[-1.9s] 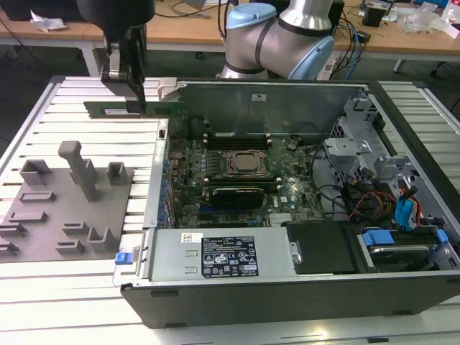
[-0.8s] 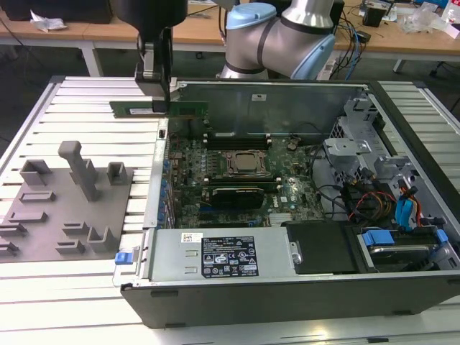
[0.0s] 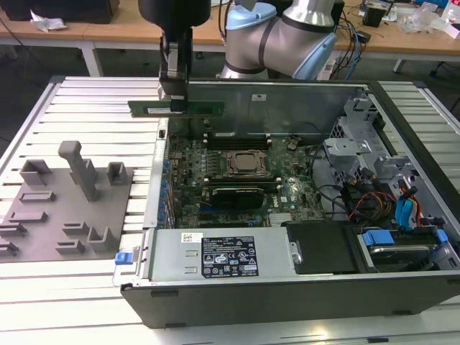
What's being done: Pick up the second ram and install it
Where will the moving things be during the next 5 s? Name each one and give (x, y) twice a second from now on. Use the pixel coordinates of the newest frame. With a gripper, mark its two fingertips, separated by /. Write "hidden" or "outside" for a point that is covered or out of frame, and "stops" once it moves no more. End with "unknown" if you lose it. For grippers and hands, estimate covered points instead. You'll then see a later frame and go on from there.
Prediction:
green RAM stick: (177, 109) (187, 107) (196, 106) (206, 104) (216, 103) (222, 104) (226, 106) (231, 108) (236, 110) (242, 111) (249, 112)
gripper: (174, 112)/(174, 114) (183, 111)/(183, 113) (197, 111)/(197, 112) (207, 109)/(207, 110) (212, 106)/(212, 108) (218, 108)/(218, 110) (222, 112)/(222, 113) (227, 113)/(227, 114) (230, 113)/(230, 115) (236, 114)/(236, 116) (245, 115)/(245, 117)

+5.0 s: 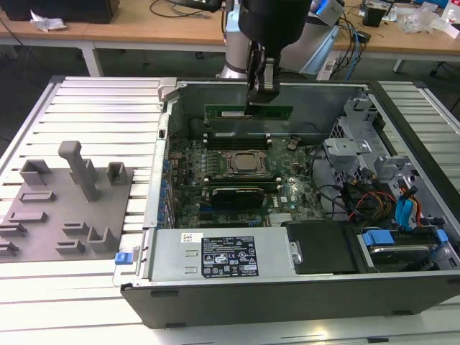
green RAM stick: (249, 112) (252, 115) (255, 117) (255, 121) (255, 127) (256, 129) (258, 130) (259, 131) (259, 132) (259, 135) (258, 139)
gripper: (245, 115)/(245, 117) (251, 118)/(251, 119) (251, 120)/(251, 122) (250, 123)/(251, 124) (250, 129)/(250, 130) (253, 133)/(254, 135) (254, 133)/(254, 135) (254, 133)/(254, 135) (254, 134)/(254, 136) (253, 138)/(253, 140) (253, 142)/(253, 143)

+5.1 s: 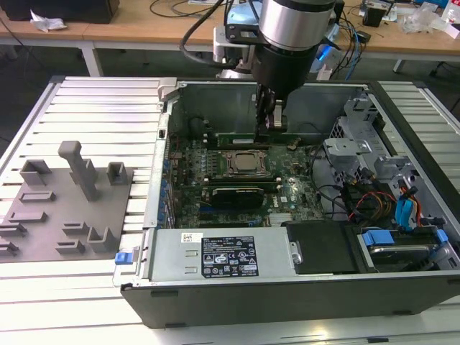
green RAM stick: (258, 139) (257, 144) (256, 146) (256, 148) (256, 149) (255, 150) (255, 151) (254, 152) (254, 153) (253, 155) (253, 157)
gripper: (253, 143)/(253, 144) (252, 147)/(252, 148) (251, 150)/(252, 151) (251, 150)/(251, 152) (251, 151)/(251, 153) (250, 153)/(250, 154) (250, 154)/(250, 156) (249, 154)/(249, 156) (249, 155)/(249, 157) (248, 158)/(248, 159) (248, 160)/(248, 162)

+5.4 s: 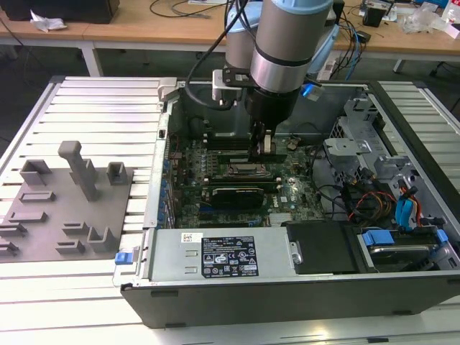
green RAM stick: (252, 159) (251, 162) (248, 166) (247, 169) (247, 170) (246, 172) (245, 174) stops
gripper: (247, 161)/(247, 162) (246, 164)/(246, 165) (243, 168)/(243, 169) (242, 171)/(242, 172) (242, 172)/(242, 174) (241, 175)/(241, 176) stops

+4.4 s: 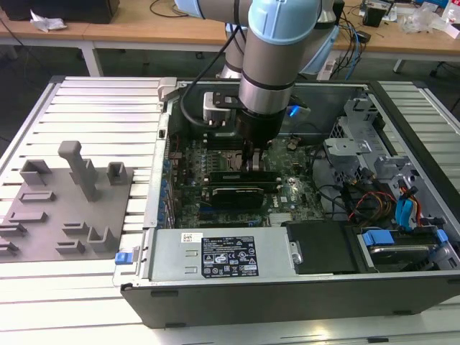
gripper: (240, 178)/(240, 179) (239, 178)/(239, 179) (239, 178)/(239, 179) (239, 178)/(239, 180) (239, 177)/(239, 181) (240, 163)/(240, 167) (240, 161)/(240, 161) (240, 161)/(240, 161) (251, 166)/(251, 166) (262, 170)/(262, 170) (264, 174)/(264, 174)

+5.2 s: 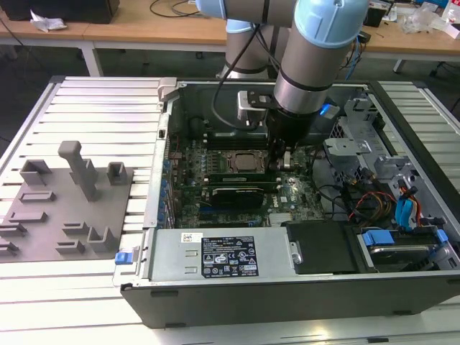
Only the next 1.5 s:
gripper: (264, 174)/(264, 175) (264, 176)/(264, 177) (263, 175)/(263, 175) (253, 176)/(253, 177)

